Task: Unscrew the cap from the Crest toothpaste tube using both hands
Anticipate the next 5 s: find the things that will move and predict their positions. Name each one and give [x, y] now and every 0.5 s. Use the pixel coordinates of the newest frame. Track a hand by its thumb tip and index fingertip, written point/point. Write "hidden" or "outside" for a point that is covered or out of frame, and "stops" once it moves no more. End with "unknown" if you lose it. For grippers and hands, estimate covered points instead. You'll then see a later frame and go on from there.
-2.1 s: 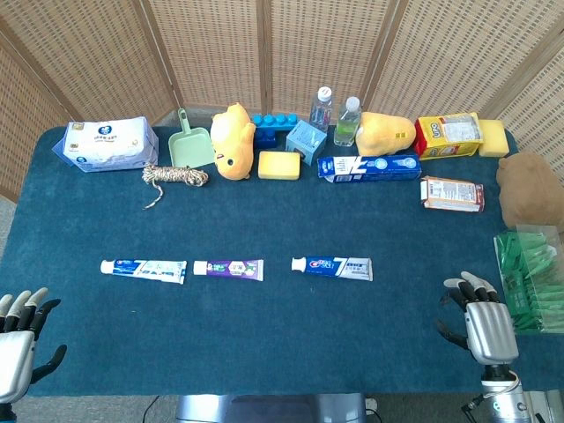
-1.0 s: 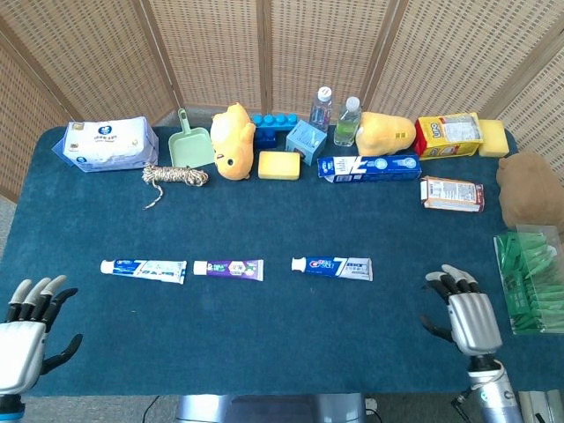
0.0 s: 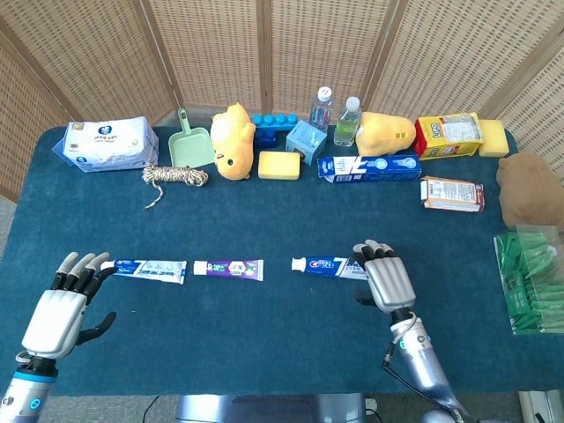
blue Crest toothpaste tube: [335, 267] [335, 267] [335, 267] [335, 267] [331, 267] [327, 269] [329, 273] [330, 277] [338, 281] [336, 289] [331, 298]
left robot hand: [115, 313]/[116, 269] [113, 311]/[115, 267] [112, 310]/[114, 266] [112, 310]/[115, 266] [111, 311]/[113, 266] [106, 313]/[108, 269] [105, 316]/[106, 271] [107, 315]/[109, 271] [121, 313]/[126, 268] [167, 306]/[180, 264] [222, 302]/[240, 265]
right robot hand: [356, 294]/[352, 259] [345, 290]/[340, 251] [345, 284]/[339, 246] [345, 284]/[340, 246] [341, 284]/[335, 247] [335, 283]/[332, 251] [335, 286]/[335, 259] [332, 287]/[339, 265] [337, 292]/[347, 271] [336, 300]/[345, 278] [331, 310]/[341, 287]

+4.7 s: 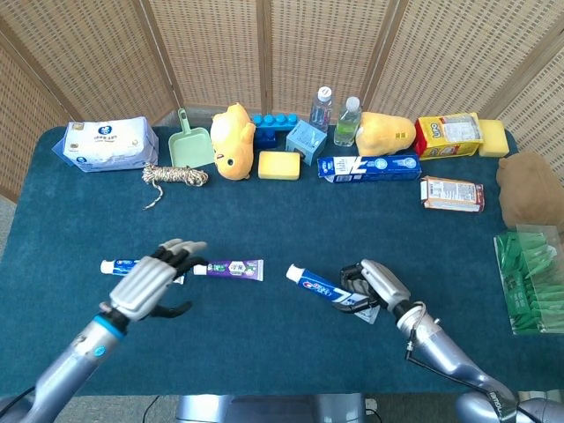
blue Crest toothpaste tube: [334, 293] [330, 300] [325, 308] [323, 312] [325, 312] [327, 312] [329, 312] [331, 312] stops
left robot hand: [190, 304]/[207, 263] [242, 301]/[262, 266] [265, 302]/[284, 271] [277, 301]/[293, 276] [281, 300]/[293, 279] [284, 300]/[294, 282] [287, 300]/[296, 283] [288, 302]/[300, 283] [289, 302]/[298, 283] [291, 300]/[297, 282] [288, 296]/[294, 281]
right robot hand: [335, 305]/[344, 282] [329, 313]/[339, 290] [325, 322]/[334, 297] [322, 325]/[331, 300] [324, 325]/[334, 300] [326, 325]/[336, 300] [328, 325]/[337, 300] [330, 325]/[340, 300] [331, 326]/[340, 301] [330, 326]/[339, 301] [333, 323]/[343, 298]

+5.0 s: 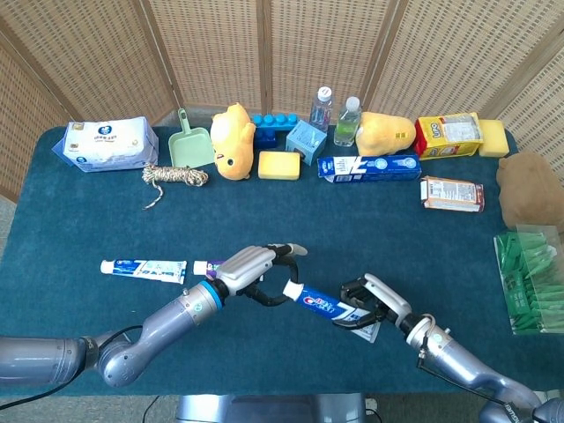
blue Crest toothpaste tube: [334, 309] [334, 306] [336, 301] [338, 296] [339, 293] [342, 289] [356, 274] [367, 265] [370, 268] stops
left robot hand: [288, 296]/[294, 281] [286, 296]/[293, 280] [284, 291]/[289, 278] [282, 289]/[285, 278] [274, 287]/[277, 276] [238, 283]/[244, 268] [157, 287]/[163, 266] [91, 301]/[92, 277] [76, 305]/[77, 277] [56, 322]/[57, 292] [41, 334]/[42, 303]
right robot hand: [333, 323]/[343, 298] [335, 317]/[345, 294] [338, 311]/[349, 291] [339, 305]/[352, 287] [338, 301]/[352, 284] [339, 299]/[354, 281] [355, 286]/[369, 267] [369, 276]/[379, 257] [385, 273]/[391, 234] [411, 280]/[414, 244] [427, 286]/[429, 256]

